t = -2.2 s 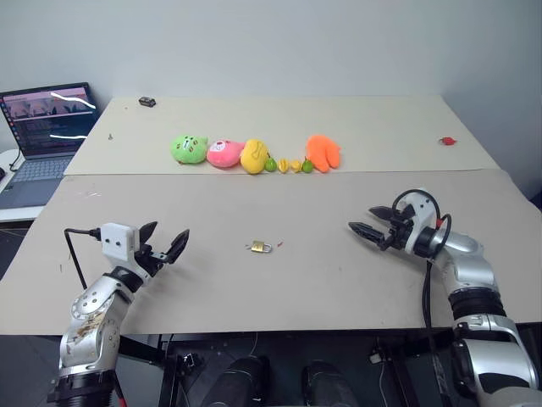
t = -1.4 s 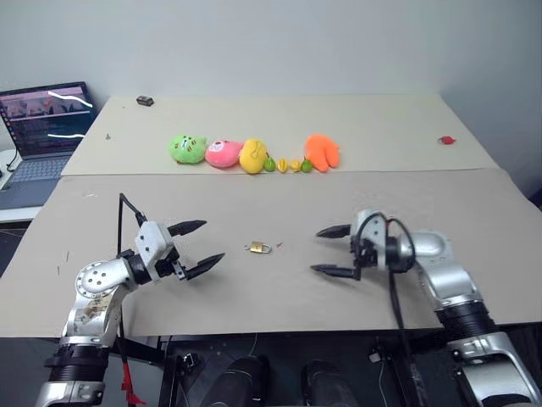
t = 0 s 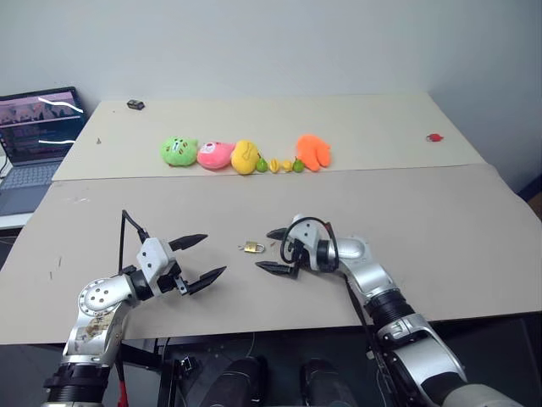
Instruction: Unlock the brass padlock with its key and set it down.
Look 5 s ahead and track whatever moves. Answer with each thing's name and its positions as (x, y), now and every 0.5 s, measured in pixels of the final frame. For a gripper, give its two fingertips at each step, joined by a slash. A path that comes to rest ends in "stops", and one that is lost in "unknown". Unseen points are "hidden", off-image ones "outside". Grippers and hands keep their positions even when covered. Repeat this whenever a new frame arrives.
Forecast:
brass padlock: (254, 248) (249, 248) (248, 248) (248, 248) (257, 241) (271, 238) (279, 242) (277, 244) (277, 245) (279, 244) (285, 240)
small silver key: (241, 248) (237, 248) (236, 248) (236, 248) (246, 242) (258, 239) (264, 244) (262, 247) (262, 247) (264, 246) (270, 243)
left gripper: (207, 235)/(227, 266) (210, 233)/(230, 264) (211, 232)/(231, 264) (209, 238)/(229, 268) (207, 233)/(229, 264) (215, 234)/(235, 259) (238, 244)/(249, 255) (258, 247)/(259, 249) (267, 249)/(268, 252) (274, 248)/(275, 251) (274, 246)/(274, 249)
right gripper: (266, 235)/(255, 264) (252, 236)/(241, 264) (250, 232)/(239, 260) (248, 233)/(240, 259) (256, 232)/(250, 249) (267, 231)/(265, 244) (274, 235)/(273, 249) (271, 237)/(271, 252) (270, 238)/(270, 253) (272, 237)/(273, 252) (278, 233)/(280, 249)

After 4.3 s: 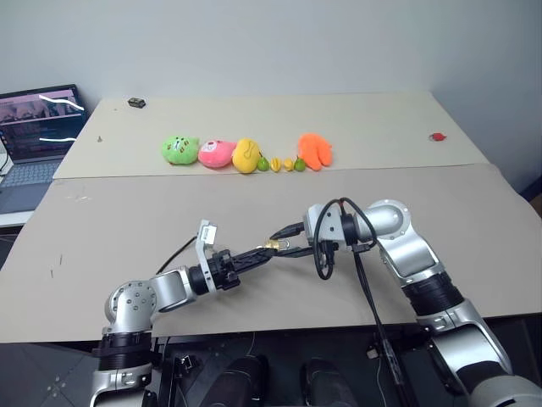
brass padlock: (277, 245) (283, 242) (289, 238) (291, 239) (289, 242) (288, 243) (288, 244) (290, 245) (292, 244) stops
small silver key: (262, 248) (267, 244) (273, 241) (275, 242) (273, 244) (273, 246) (273, 246) (275, 246) (278, 245) stops
left gripper: (274, 248)/(275, 252) (274, 247)/(275, 250) (274, 245)/(274, 248) (274, 243)/(273, 246) (274, 242)/(273, 246) (277, 245)/(276, 248) (278, 246)/(277, 248) (278, 247)/(277, 248) (280, 246)/(280, 247) (283, 241)/(284, 243) (282, 240)/(282, 243)
right gripper: (269, 238)/(270, 254) (276, 234)/(277, 250) (282, 230)/(284, 246) (284, 232)/(285, 248) (282, 235)/(283, 251) (281, 236)/(283, 252) (282, 236)/(284, 252) (285, 237)/(286, 253) (287, 236)/(288, 252) stops

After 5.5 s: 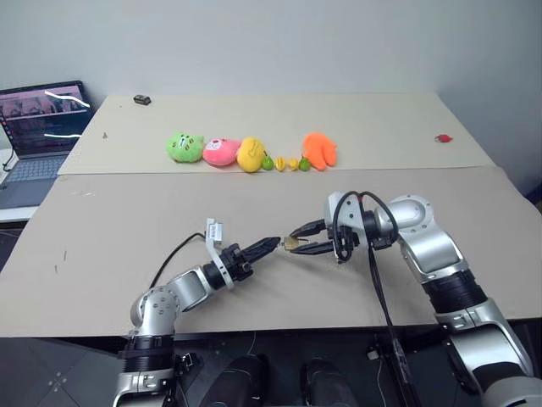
brass padlock: (294, 243) (294, 244) (294, 243) (294, 243) (294, 243) (294, 243) (293, 242) (288, 244) (280, 237) (280, 234) (284, 235)
left gripper: (280, 237)/(279, 242) (256, 219)/(252, 223) (270, 235)/(266, 238) (284, 235)/(281, 242) (290, 238)/(288, 243) (294, 241)/(292, 244) (292, 241)/(290, 244) (287, 241)/(285, 244) (279, 234)/(277, 238) stops
right gripper: (289, 236)/(290, 251) (288, 237)/(289, 253) (289, 236)/(290, 252) (288, 236)/(290, 252) (288, 236)/(289, 252) (288, 236)/(289, 252) (286, 236)/(287, 251) (287, 221)/(289, 257) (297, 229)/(297, 241) (299, 231)/(298, 234) (294, 228)/(293, 233)

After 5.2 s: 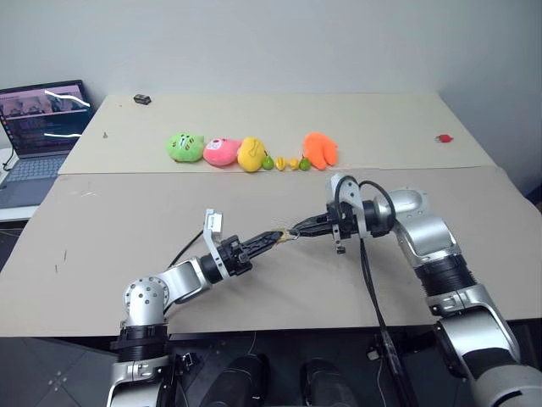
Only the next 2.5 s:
brass padlock: (286, 235) (283, 237) (273, 245) (263, 253) (260, 256) (260, 256)
left gripper: (283, 232)/(281, 236) (282, 232)/(280, 236) (272, 239)/(270, 243) (264, 243)/(258, 251) (244, 237)/(246, 244) (209, 231)/(225, 231)
right gripper: (292, 227)/(290, 232) (297, 236)/(296, 239) (300, 241)/(300, 243) (301, 243)/(301, 246) (303, 239)/(302, 241) (310, 223)/(309, 225)

